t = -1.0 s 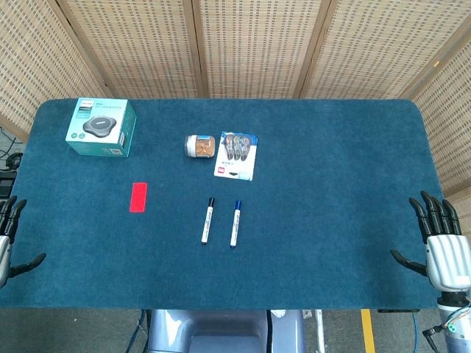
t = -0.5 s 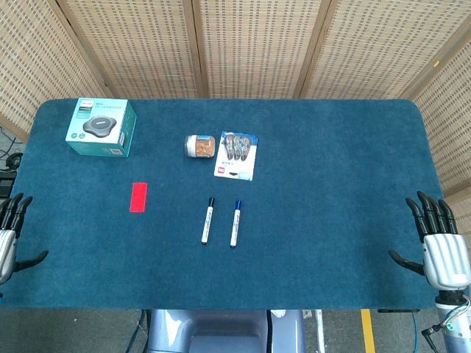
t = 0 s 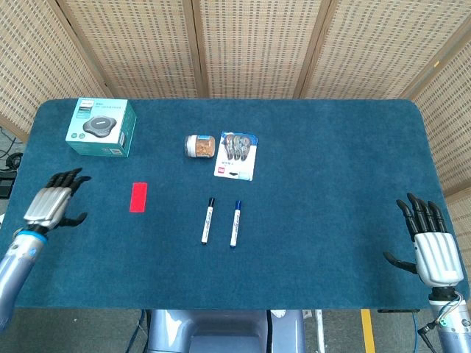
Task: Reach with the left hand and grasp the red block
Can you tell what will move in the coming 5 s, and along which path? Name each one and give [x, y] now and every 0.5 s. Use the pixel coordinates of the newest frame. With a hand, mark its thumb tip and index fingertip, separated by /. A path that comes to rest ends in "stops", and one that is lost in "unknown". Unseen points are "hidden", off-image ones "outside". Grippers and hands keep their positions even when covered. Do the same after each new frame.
left robot hand: [86, 213]/[91, 178] [119, 185]/[127, 176] [131, 186]/[139, 179] [137, 186]/[144, 179] [139, 187]/[145, 183] [136, 189]/[141, 188] [135, 186]/[141, 179] [139, 187]/[143, 176] [141, 187]/[144, 179] [140, 187]/[142, 184] [141, 187]/[142, 186]

